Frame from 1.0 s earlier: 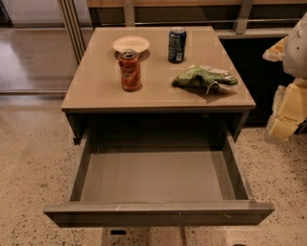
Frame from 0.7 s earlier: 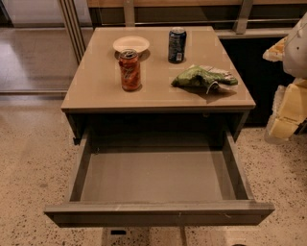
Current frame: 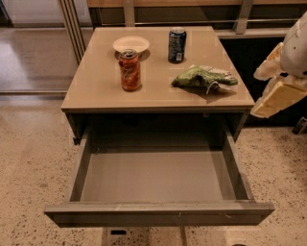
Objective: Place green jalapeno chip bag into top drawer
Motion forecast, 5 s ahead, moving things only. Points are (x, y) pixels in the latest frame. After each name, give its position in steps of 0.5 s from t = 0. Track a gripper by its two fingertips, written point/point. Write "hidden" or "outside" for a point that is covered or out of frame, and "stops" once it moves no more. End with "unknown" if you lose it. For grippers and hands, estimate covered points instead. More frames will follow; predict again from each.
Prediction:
green jalapeno chip bag: (205, 78) (205, 78) (205, 78) (205, 78) (205, 78) (205, 78) (204, 78) (204, 78) (200, 77) stops
robot gripper with yellow fingers: (255, 76)/(252, 113) (237, 70)/(236, 82) (232, 68)/(232, 71) (234, 67)/(234, 71) (230, 68)/(229, 72) (228, 57)/(216, 90) (224, 57)/(209, 97) (218, 62)/(205, 100) (213, 69)/(204, 91) (214, 71)/(206, 89) (214, 74)/(209, 87)

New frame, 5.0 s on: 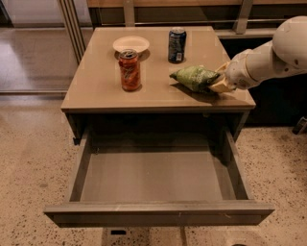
green jalapeno chip bag: (199, 79) (200, 89) (201, 94) (202, 103) (196, 112) (190, 124) (185, 134) (186, 135) (182, 143) (175, 149) (168, 154)
robot gripper with yellow fingers: (214, 74)/(209, 87) (217, 78)/(214, 95) (220, 79)/(219, 98) (219, 87)/(221, 106) (212, 96)/(216, 115) (204, 108)/(210, 126) (197, 120)/(206, 135) (197, 122)/(206, 136) (193, 132)/(202, 145) (185, 137)/(193, 150) (177, 143)/(184, 156)

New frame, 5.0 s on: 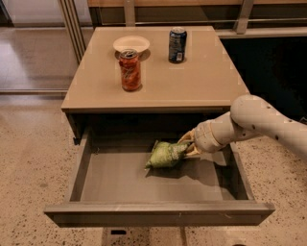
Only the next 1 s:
green jalapeno chip bag: (168, 154) (165, 154) (162, 155)
robot gripper with yellow fingers: (177, 143)/(184, 156) (175, 145)/(181, 156) (172, 146)/(178, 157)

